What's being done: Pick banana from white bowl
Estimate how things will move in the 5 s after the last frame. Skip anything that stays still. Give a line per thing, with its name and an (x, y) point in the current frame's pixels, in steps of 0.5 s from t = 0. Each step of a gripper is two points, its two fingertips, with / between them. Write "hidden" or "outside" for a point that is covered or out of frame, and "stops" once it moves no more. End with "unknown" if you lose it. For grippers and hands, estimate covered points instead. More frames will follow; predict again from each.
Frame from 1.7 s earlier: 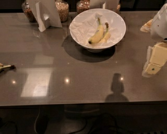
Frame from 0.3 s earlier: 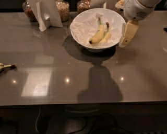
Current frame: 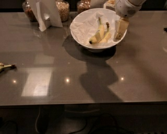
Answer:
robot gripper: (104, 5)/(116, 40) (104, 1)/(116, 37) (102, 0)/(116, 36) (100, 1)/(115, 35) (99, 10)/(109, 34) (99, 20)/(104, 33) (98, 24)/(104, 35) (96, 27)/(103, 38) (94, 29)/(102, 40) stops

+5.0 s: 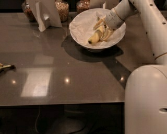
large yellow banana: (98, 33) (96, 33) (95, 33) (95, 33) (94, 34) stops
robot gripper: (93, 29)/(101, 40) (93, 30)/(99, 39) (94, 30)/(100, 38) (95, 30)/(101, 37) (99, 27)/(102, 27) (100, 27)/(103, 28) (100, 28)/(103, 28) (99, 25)/(105, 31) (93, 15)/(108, 38) (94, 20)/(102, 39) (94, 24)/(98, 39)

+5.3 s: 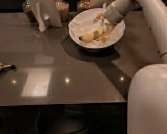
large yellow banana: (94, 34) (94, 34) (94, 34) (94, 34) (94, 34) (93, 34) (93, 34) (92, 34) (91, 34) (90, 34) (89, 34)
robot gripper: (93, 23)/(98, 40) (92, 25)/(99, 40) (91, 27)/(98, 40) (91, 29)/(97, 39) (90, 29)/(98, 40) (89, 28)/(97, 39) (88, 28)/(97, 39) (86, 29)/(96, 39) (84, 31)/(95, 39) (83, 32)/(94, 39) (84, 32)/(93, 39)

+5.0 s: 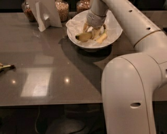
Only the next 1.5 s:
large yellow banana: (89, 34) (90, 33) (92, 33) (93, 32)
robot gripper: (84, 32)/(93, 39) (86, 32)/(95, 38) (88, 31)/(97, 37) (90, 30)/(98, 36)

